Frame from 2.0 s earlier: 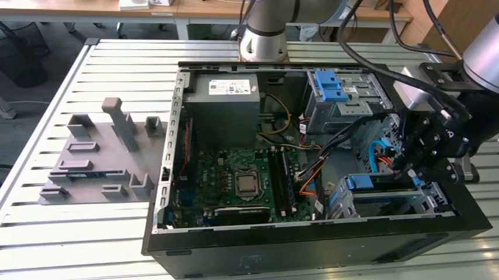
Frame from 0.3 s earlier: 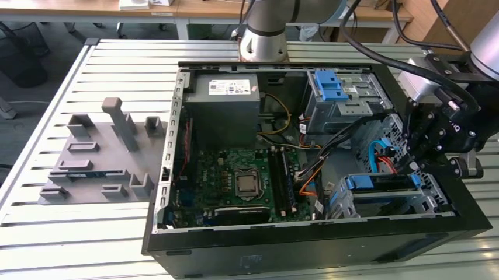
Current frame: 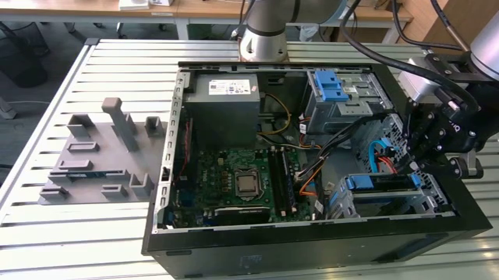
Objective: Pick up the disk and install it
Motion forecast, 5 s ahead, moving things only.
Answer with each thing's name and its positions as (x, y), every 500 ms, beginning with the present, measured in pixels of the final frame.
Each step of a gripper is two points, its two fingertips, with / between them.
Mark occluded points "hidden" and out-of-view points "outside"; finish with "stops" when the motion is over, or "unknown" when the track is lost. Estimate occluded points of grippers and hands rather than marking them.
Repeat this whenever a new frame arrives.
gripper: (404, 169)/(404, 169) (404, 169)/(404, 169) (402, 169)/(402, 169) (399, 169)/(399, 169) (402, 165)/(402, 165) (401, 162)/(401, 162) (397, 162)/(398, 162) (397, 162)/(397, 162) (399, 161)/(399, 161) (403, 156)/(403, 156) (404, 154)/(404, 154)

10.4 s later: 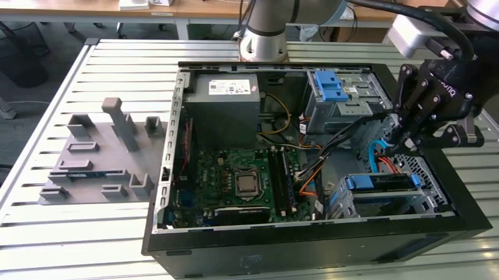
gripper: (395, 142)/(399, 150) (393, 140)/(398, 149) (390, 139)/(397, 151) (387, 141)/(393, 153) (385, 143)/(391, 155) (384, 143)/(387, 149) (383, 143)/(384, 147) (384, 150)/(385, 154) (383, 157)/(384, 161) (382, 160)/(384, 164) (383, 165)/(385, 169)

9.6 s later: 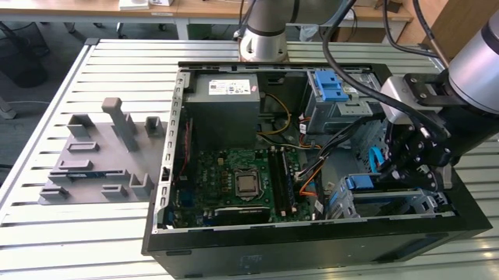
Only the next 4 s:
gripper: (386, 172)/(387, 176) (385, 173)/(387, 177) (385, 173)/(386, 177) (384, 170)/(388, 179) (386, 168)/(389, 177) (389, 165)/(392, 174) (391, 163)/(394, 171) (392, 167)/(392, 167) (392, 167)/(392, 167)

